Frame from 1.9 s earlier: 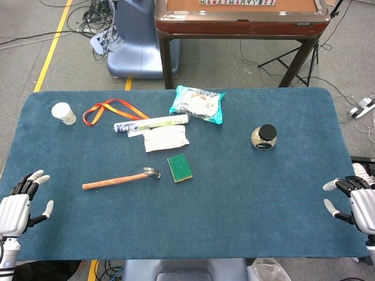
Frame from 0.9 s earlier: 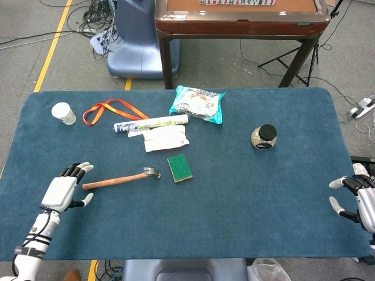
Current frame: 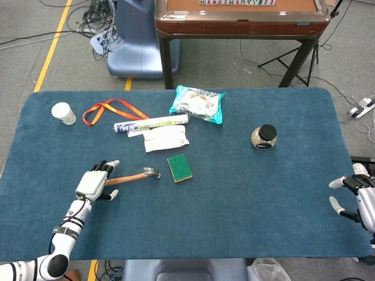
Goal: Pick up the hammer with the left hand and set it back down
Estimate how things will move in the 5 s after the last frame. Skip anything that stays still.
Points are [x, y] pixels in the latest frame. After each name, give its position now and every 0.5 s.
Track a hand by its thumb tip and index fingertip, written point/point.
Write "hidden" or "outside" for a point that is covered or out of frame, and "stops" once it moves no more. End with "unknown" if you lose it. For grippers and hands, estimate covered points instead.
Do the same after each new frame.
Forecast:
left robot hand: [117, 191]/[118, 162] [124, 190]/[125, 164] [127, 187]/[127, 166] [128, 187]/[128, 169] [128, 185]/[127, 169] [129, 185]/[127, 172] [129, 183]/[127, 174] [128, 183]/[127, 174] [127, 182]/[126, 175] [130, 180]/[129, 172] [133, 178]/[133, 170]

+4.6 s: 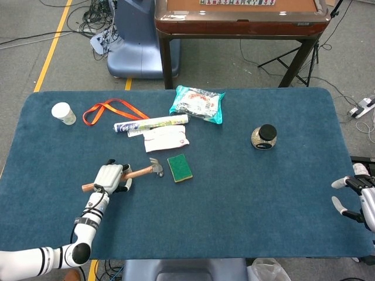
wooden-handled claw hammer: [125, 177] [125, 174] [132, 173] [138, 171] [144, 165] [148, 165] [148, 164] [146, 165] [135, 158] [125, 161] [118, 167]
left robot hand: [131, 179]/[130, 172] [133, 177]/[134, 170] [139, 176]/[141, 169] [144, 175]/[147, 168] [150, 168]/[153, 162] [154, 169]/[157, 162] [154, 168]/[157, 162] [152, 169]/[155, 162] [141, 163]/[144, 156] [131, 165]/[134, 158] [122, 167]/[125, 156]

